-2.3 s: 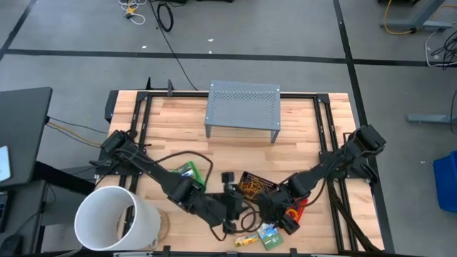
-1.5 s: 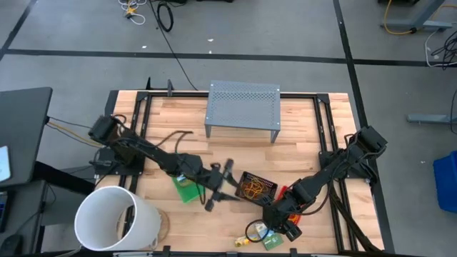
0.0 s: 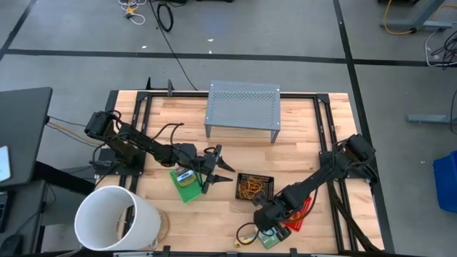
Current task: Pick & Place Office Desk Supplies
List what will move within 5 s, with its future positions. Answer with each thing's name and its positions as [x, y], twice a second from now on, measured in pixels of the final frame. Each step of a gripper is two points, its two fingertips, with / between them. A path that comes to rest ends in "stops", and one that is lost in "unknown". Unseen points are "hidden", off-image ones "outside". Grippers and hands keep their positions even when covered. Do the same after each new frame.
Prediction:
green battery pack: [268, 236] [262, 213] [256, 191] [249, 168] [239, 156] [231, 153] [228, 153] [222, 154] [214, 157] [207, 158] [204, 159]
robot's left gripper: [235, 172]/[233, 180] [236, 169]/[234, 177] [236, 169]/[234, 178] [237, 156]/[236, 169] [237, 151]/[237, 164] [235, 152]/[236, 158] [234, 151]/[235, 157] [232, 153]/[231, 159] [219, 157]/[218, 163] stops
robot's right gripper: [263, 225]/[263, 225] [257, 217]/[257, 217] [254, 185]/[254, 185] [251, 164]/[251, 164] [241, 153]/[241, 153] [232, 155]/[232, 155] [232, 153]/[233, 145] [236, 157]/[240, 146] [235, 172]/[238, 160] [233, 206]/[230, 197] [230, 205]/[230, 204]

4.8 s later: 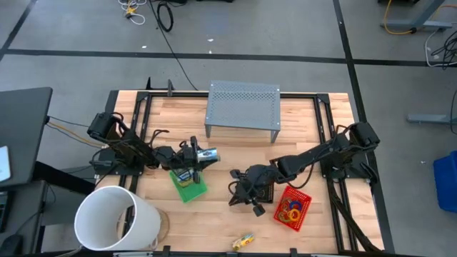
green battery pack: [206, 155] [201, 165] [195, 173] [190, 178] [189, 181] [191, 185] [194, 188] [193, 186] [194, 188] stops
lamp with white shade: [121, 219] [121, 219] [121, 219] [120, 221] [118, 225] [118, 226] [117, 230] [117, 230] [116, 230] [119, 227] [121, 225]
robot's left gripper: [217, 154]/[218, 160] [212, 163]/[213, 169] [203, 172]/[205, 178] [198, 178]/[200, 184] [198, 181]/[199, 186] [199, 188]/[200, 193] [201, 190]/[202, 195] [198, 178]/[200, 183] [197, 180]/[199, 186] [196, 175]/[201, 189] [198, 174]/[202, 186]
robot's right gripper: [230, 207]/[229, 205] [230, 204]/[230, 203] [230, 203]/[230, 203] [231, 203]/[231, 203] [225, 199]/[225, 199] [226, 200]/[226, 200] stops

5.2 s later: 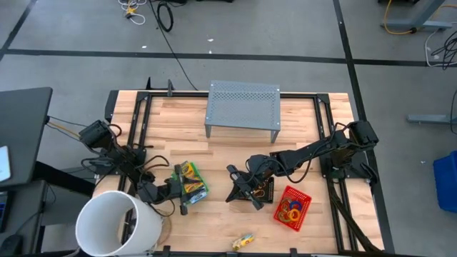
green battery pack: [195, 191] [195, 191] [196, 188] [196, 177] [196, 168] [198, 167] [198, 166] [197, 165] [193, 161] [190, 159] [189, 158]
green plastic basket: [190, 181] [190, 181] [190, 179] [190, 170] [189, 162] [190, 163] [190, 163] [189, 163] [186, 161] stops
yellow battery pack: [186, 173] [185, 173] [185, 171] [184, 161] [183, 155] [183, 155] [183, 155] [183, 155] [181, 153] stops
black basket with rubber bands: [255, 188] [255, 188] [255, 188] [255, 188] [255, 188] [255, 188] [254, 187] [252, 186] [246, 183] stops
robot's left gripper: [203, 182]/[204, 189] [204, 204]/[204, 204] [201, 207]/[201, 207] [201, 192]/[201, 192] [204, 180]/[204, 180] [210, 181]/[210, 181] [223, 167]/[223, 167] [212, 162]/[212, 162] stops
robot's right gripper: [227, 202]/[227, 202] [227, 202]/[227, 202] [227, 202]/[227, 202] [227, 202]/[227, 202] [227, 195]/[227, 195] [231, 192]/[231, 192] [227, 183]/[227, 183] [213, 173]/[213, 173] [204, 166]/[204, 166] [200, 162]/[200, 162] [200, 151]/[200, 151]

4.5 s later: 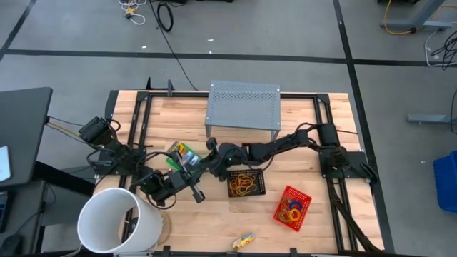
small yellow pack: [243, 241] [243, 241] [243, 241] [243, 241] [243, 241] [243, 241] [236, 231] [223, 190] [211, 173] stops
robot's left gripper: [210, 162]/[210, 162] [210, 162]/[210, 162] [206, 167]/[206, 167] [211, 173]/[211, 173] [212, 175]/[212, 175] [212, 175]/[212, 175] [213, 177]/[213, 177] [214, 180]/[214, 180] [211, 182]/[211, 182] [216, 187]/[216, 187] [194, 155]/[194, 155]
robot's right gripper: [200, 162]/[200, 162] [200, 151]/[200, 151] [220, 177]/[220, 177] [250, 225]/[247, 221] [250, 244]/[244, 234] [245, 240]/[243, 235] [239, 230]/[238, 227] [225, 191]/[224, 188] [215, 172]/[214, 169] [218, 179]/[216, 176] [219, 180]/[217, 177]

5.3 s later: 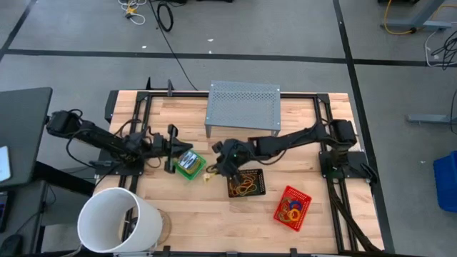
small yellow pack: [211, 174] [203, 172] [195, 169] stops
yellow battery pack: [179, 153] [180, 154] [181, 156] [183, 157] [185, 159] [186, 160] stops
robot's left gripper: [193, 146]/[193, 146] [195, 136]/[195, 136] [195, 133]/[195, 134] [195, 134]/[195, 134] [195, 135]/[195, 135] [196, 136]/[196, 137] [195, 136]/[195, 136] stops
robot's right gripper: [214, 173]/[212, 171] [202, 169]/[201, 166] [197, 171]/[195, 168] [196, 167]/[193, 162] [196, 166]/[192, 156] [203, 180]/[197, 172] [207, 174]/[202, 166] [208, 168]/[203, 161] [205, 167]/[201, 163] stops

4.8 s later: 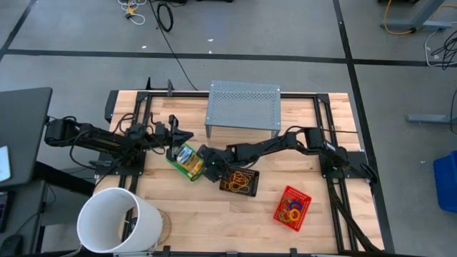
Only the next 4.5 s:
green battery pack: [184, 155] [184, 158] [187, 168] [197, 161] [207, 148] [218, 128] [221, 117] [228, 101] [234, 95] [240, 95]
small yellow pack: [196, 168] [195, 171] [199, 179] [206, 174] [215, 164] [222, 144] [225, 133] hidden hidden hidden
green plastic basket: [187, 161] [187, 162] [191, 169] [200, 162] [210, 150] [220, 131] [223, 121] [230, 108] [236, 104] [242, 104]
yellow battery pack: [189, 161] [189, 164] [192, 173] [201, 167] [211, 156] [220, 136] [223, 126] hidden hidden hidden
robot's right gripper: [204, 166]/[204, 165] [203, 165]/[202, 165] [208, 174]/[208, 174] [216, 172]/[216, 172] [225, 163]/[224, 162] [231, 145]/[231, 144] [233, 136]/[233, 135] [240, 120]/[240, 120] [249, 117]/[249, 116] [250, 120]/[250, 119]

